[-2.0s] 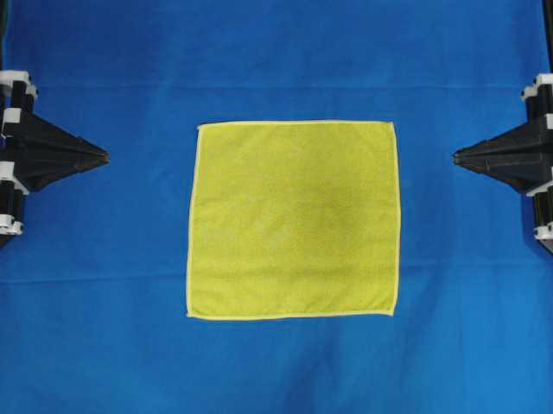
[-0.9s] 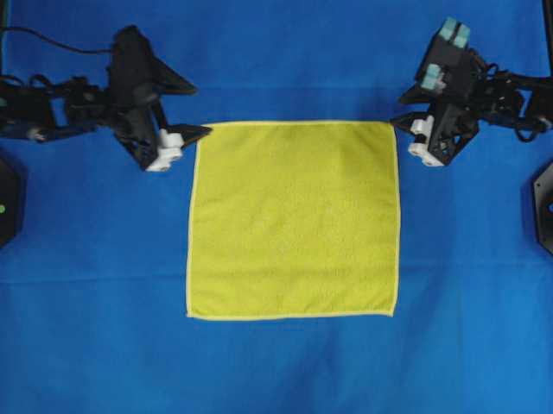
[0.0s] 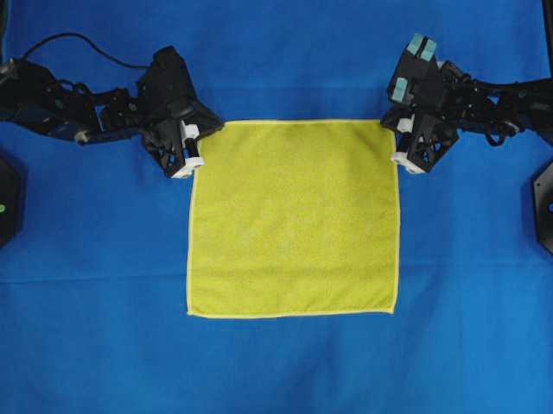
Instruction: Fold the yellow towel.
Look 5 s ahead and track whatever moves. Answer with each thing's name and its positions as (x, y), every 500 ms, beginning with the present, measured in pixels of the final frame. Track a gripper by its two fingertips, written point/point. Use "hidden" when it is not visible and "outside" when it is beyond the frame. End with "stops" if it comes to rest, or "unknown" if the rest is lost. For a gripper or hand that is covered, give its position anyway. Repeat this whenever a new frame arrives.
yellow towel: (294, 218) (292, 212) (292, 220) (293, 239) (294, 257) (294, 261) (294, 261) (294, 261) (294, 261) (292, 260) (307, 224)
robot's left gripper: (216, 121)/(219, 128) (218, 103)/(220, 110) (220, 132)/(221, 139) (220, 236)/(219, 244) (221, 306)/(219, 314) (228, 284)/(219, 329) (228, 212)/(228, 252) (217, 198)/(220, 235) (212, 198)/(215, 230) (212, 214)/(212, 221) (227, 203)/(228, 211)
robot's right gripper: (379, 129)/(385, 115) (385, 112)/(392, 98) (388, 128)/(394, 114) (387, 227)/(389, 211) (391, 281)/(391, 264) (389, 291)/(389, 259) (386, 229)/(393, 181) (382, 224)/(392, 181) (380, 225)/(389, 192) (382, 225)/(386, 210) (391, 197)/(395, 180)

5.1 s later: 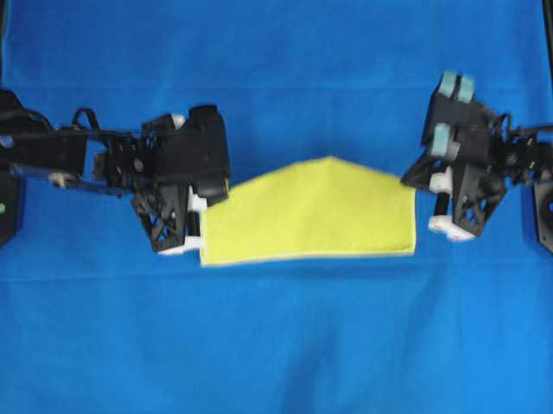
yellow towel: (311, 215) (323, 194) (328, 163) (330, 161) (334, 168) (336, 176) (335, 183) (325, 182) (310, 184) stops
robot's left gripper: (232, 201)/(233, 209) (242, 222)/(242, 231) (300, 261)/(298, 271) (331, 268)/(329, 278) (405, 284)/(403, 294) (392, 284)/(390, 293) (310, 280)/(309, 288) (303, 276)/(301, 292) (289, 249)/(284, 298) (233, 199)/(226, 252) (167, 132)/(167, 187)
robot's right gripper: (397, 190)/(400, 173) (401, 148)/(407, 131) (362, 43)/(371, 28) (325, 23)/(334, 7) (394, 38)/(404, 22) (390, 55)/(399, 40) (306, 63)/(313, 48) (300, 65)/(307, 50) (295, 81)/(315, 37) (337, 79)/(359, 29) (413, 110)/(431, 60)

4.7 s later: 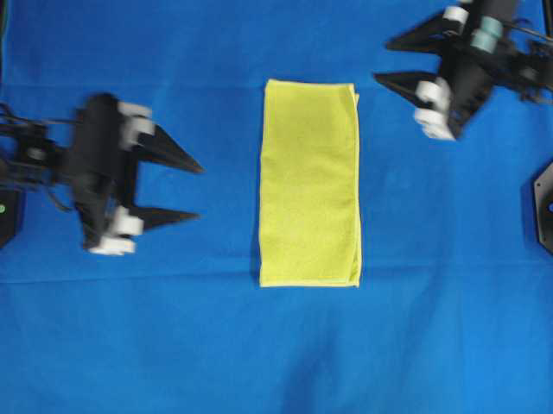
yellow towel: (310, 184) (310, 184) (310, 184) (310, 184) (310, 184) (310, 183) (308, 174) (308, 174) (308, 194) (308, 210) (308, 215)
robot's left gripper: (205, 160)/(200, 216) (163, 129)/(163, 182) (173, 119)/(176, 173) (248, 70)/(261, 115) (273, 55)/(289, 91) (279, 72)/(282, 79) (281, 61)/(284, 68) (279, 54)/(282, 61) (269, 143)/(270, 151) (263, 236)/(262, 245) (262, 245)/(260, 254)
robot's right gripper: (373, 88)/(393, 36) (417, 116)/(434, 67) (405, 112)/(423, 64) (356, 92)/(380, 52) (343, 106)/(365, 71) (348, 99)/(356, 86) (353, 87)/(362, 74) (352, 79)/(361, 65) (354, 147)/(360, 131) (359, 217)/(363, 200) (350, 231)/(353, 214)

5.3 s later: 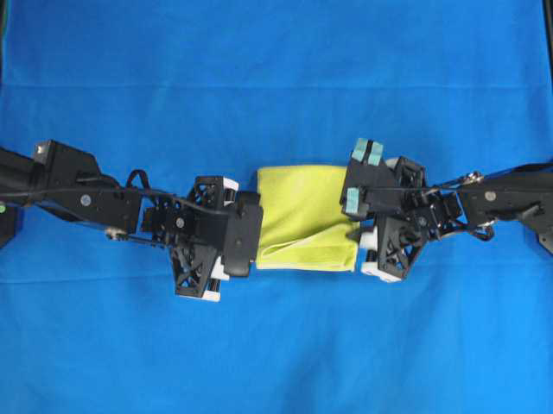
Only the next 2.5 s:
robot's left gripper: (266, 237)/(262, 265) (262, 229)/(256, 268) (211, 202)/(202, 247) (122, 166)/(114, 213) (89, 154)/(85, 197) (89, 153)/(85, 196)
robot's right gripper: (343, 248)/(351, 212) (342, 256)/(351, 208) (394, 211)/(400, 154) (462, 193)/(464, 135) (471, 180)/(476, 129) (471, 180)/(476, 129)

